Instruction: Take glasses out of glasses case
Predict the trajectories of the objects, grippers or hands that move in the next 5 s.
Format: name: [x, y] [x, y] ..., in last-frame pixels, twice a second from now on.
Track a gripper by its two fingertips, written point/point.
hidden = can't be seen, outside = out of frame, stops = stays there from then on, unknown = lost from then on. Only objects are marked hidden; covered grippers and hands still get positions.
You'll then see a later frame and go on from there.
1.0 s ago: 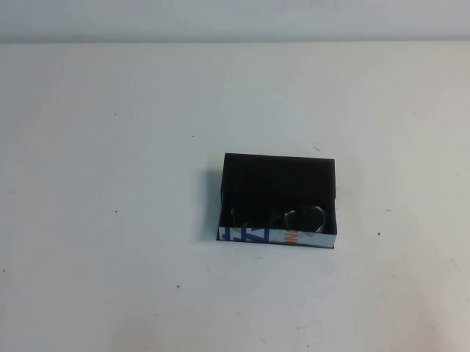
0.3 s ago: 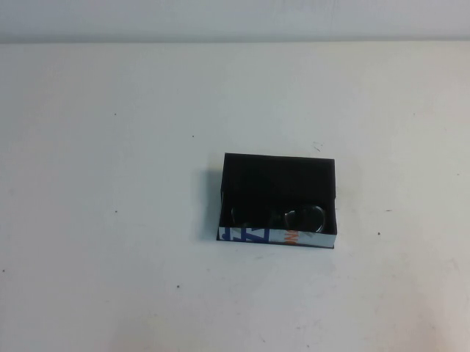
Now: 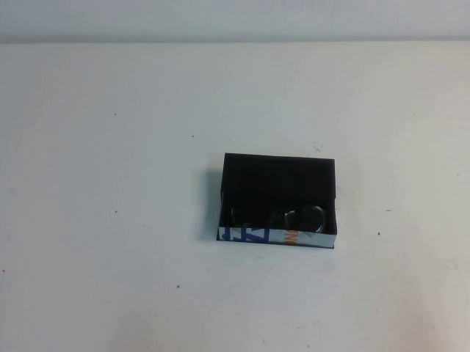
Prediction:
black-framed glasses: [278, 219] [278, 219] [278, 219] [279, 223] [280, 226] [281, 228] [281, 227] [282, 224] [342, 223] [402, 222] [447, 223]
black robot gripper: outside outside outside outside [328, 205]/[355, 216] [285, 223]/[307, 225] [280, 227]/[298, 231] [281, 226]/[296, 233] [331, 212]/[348, 226] [380, 198]/[400, 220] [419, 184]/[440, 210]

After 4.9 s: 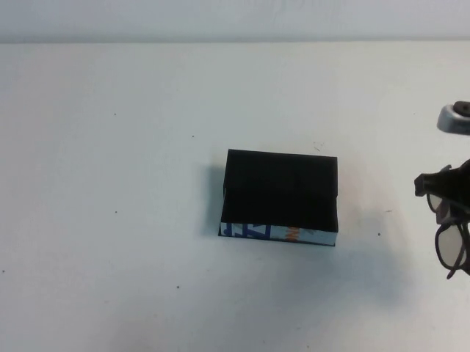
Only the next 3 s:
black-framed glasses: [450, 221] [435, 229] [423, 235] stops
black robot gripper: [419, 187]/[441, 214] [417, 171]/[433, 194] [416, 158]/[427, 178] outside outside outside outside

